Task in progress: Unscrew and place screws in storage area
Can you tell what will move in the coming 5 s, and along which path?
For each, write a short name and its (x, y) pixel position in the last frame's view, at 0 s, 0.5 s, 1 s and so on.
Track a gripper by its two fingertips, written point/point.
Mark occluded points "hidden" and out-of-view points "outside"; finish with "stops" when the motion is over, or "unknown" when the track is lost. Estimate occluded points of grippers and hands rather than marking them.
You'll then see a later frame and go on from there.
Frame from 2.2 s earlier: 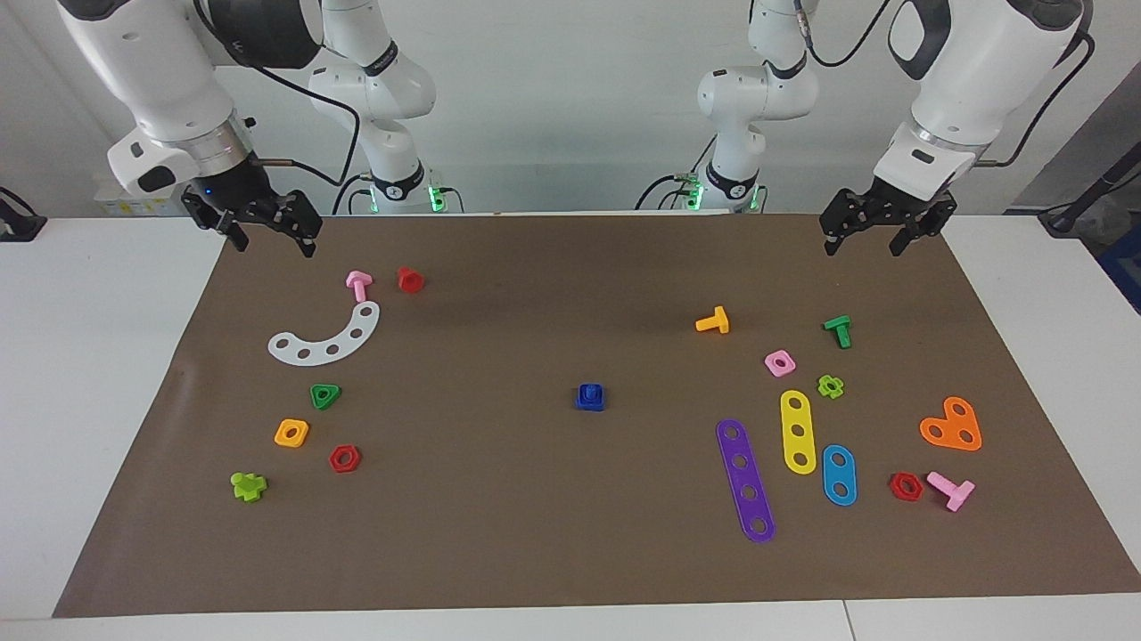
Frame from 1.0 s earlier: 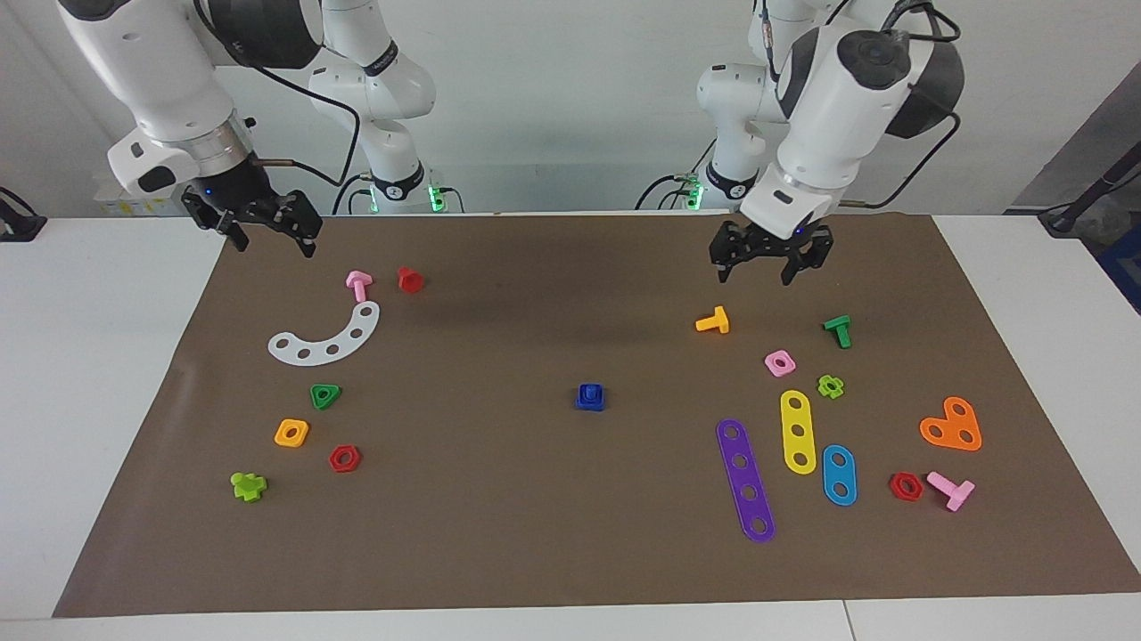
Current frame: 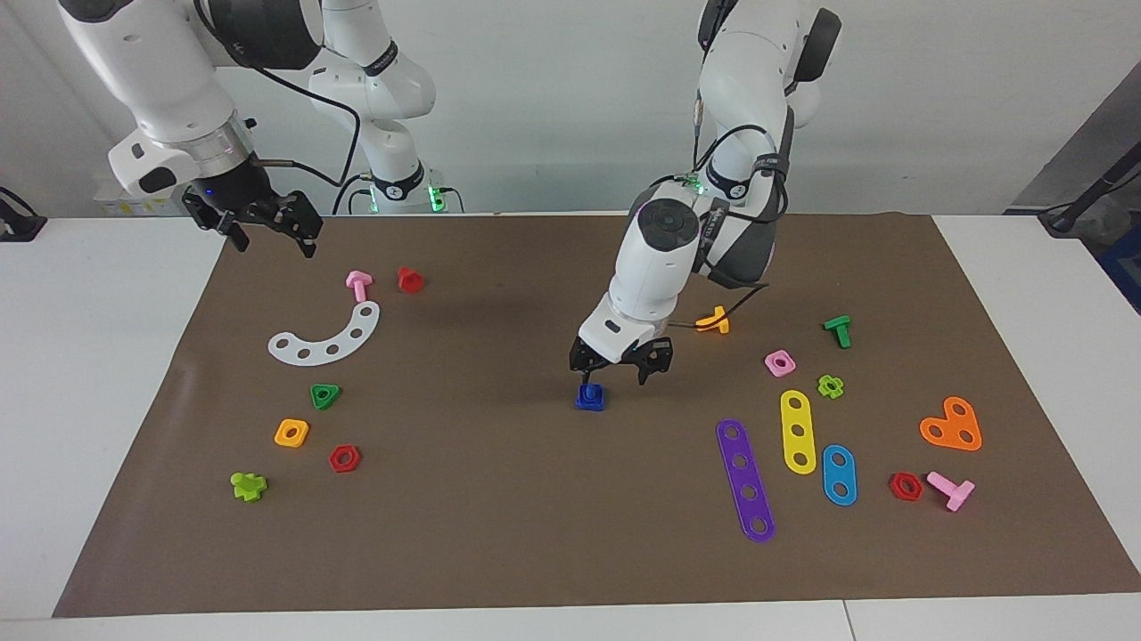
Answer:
robot's left gripper: (588, 380)/(640, 381) (572, 395)/(621, 398) (569, 395)/(614, 400) (570, 398)/(613, 403) (570, 396)/(608, 401) (569, 394)/(604, 399) stops

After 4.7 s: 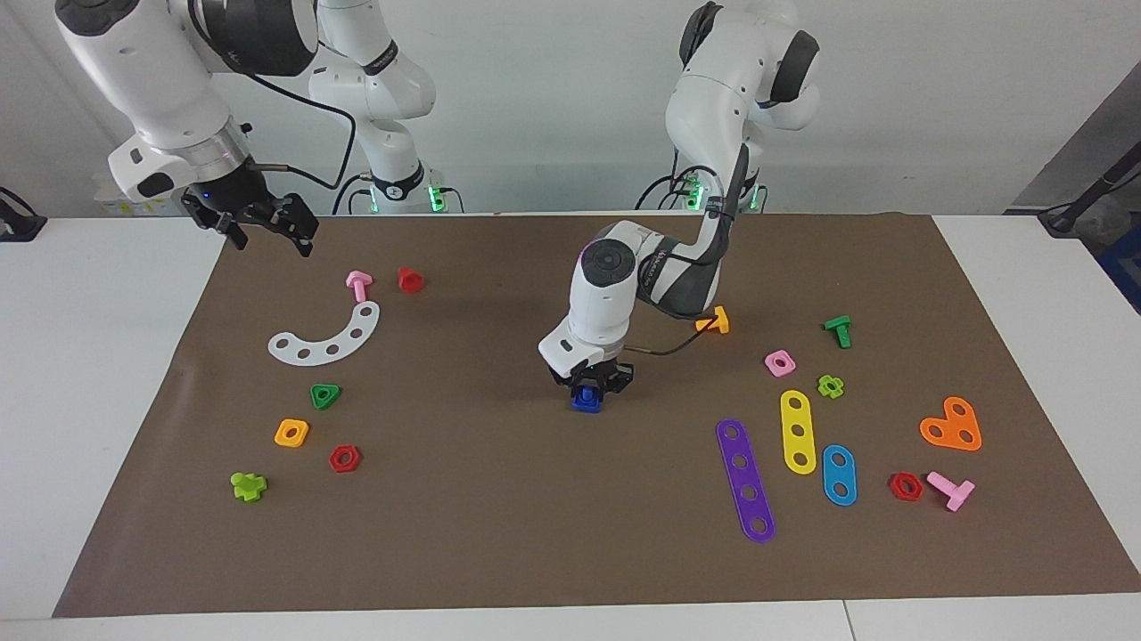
blue square nut: (587, 394) (587, 389) (598, 389) (664, 409) (727, 404) (749, 387) (735, 387) (726, 387) stops
robot's left gripper: (575, 395)/(599, 398) (576, 392)/(600, 395) (577, 384)/(601, 387) (650, 408)/(677, 408) (733, 398)/(758, 403) (737, 378)/(761, 384) (725, 385)/(749, 389) (715, 383)/(739, 388) (715, 381)/(739, 386) (710, 376)/(758, 385) (763, 384)/(814, 389)
robot's right gripper: (244, 244)/(304, 251) (244, 244)/(304, 251) (244, 244)/(304, 251) (248, 253)/(310, 258) (374, 285)/(435, 290) (507, 351)/(563, 353) (551, 390)/(603, 391) (577, 397)/(615, 396) (575, 396)/(605, 396) stops

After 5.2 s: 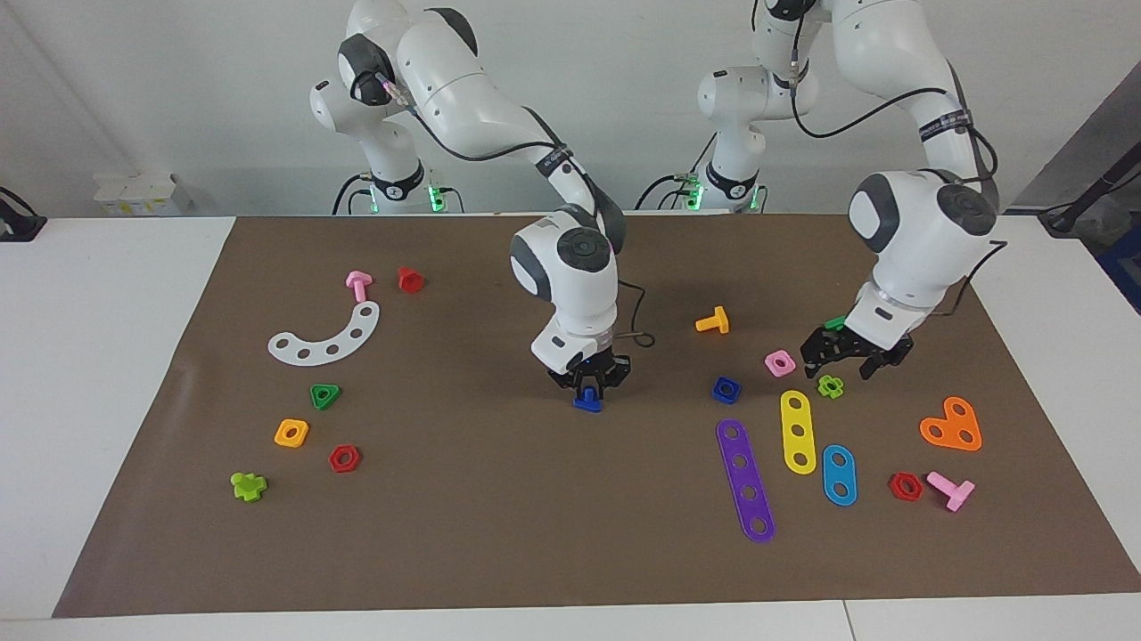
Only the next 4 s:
blue screw: (587, 401) (586, 401) (521, 397) (377, 377) (369, 392) stops
robot's left gripper: (811, 374)/(862, 375) (854, 329)/(911, 329) (858, 299)/(918, 300) (851, 273)/(912, 275) (837, 272)/(898, 274) (833, 260)/(893, 262) (837, 259)/(897, 260) (842, 264)/(903, 265) (842, 267)/(903, 268)
robot's right gripper: (579, 396)/(599, 396) (582, 399)/(592, 399) (527, 401)/(538, 402) (369, 372)/(380, 373) (364, 387)/(374, 387) (338, 387)/(374, 389) (232, 296)/(295, 302) (230, 243)/(293, 249) (238, 245)/(301, 251)

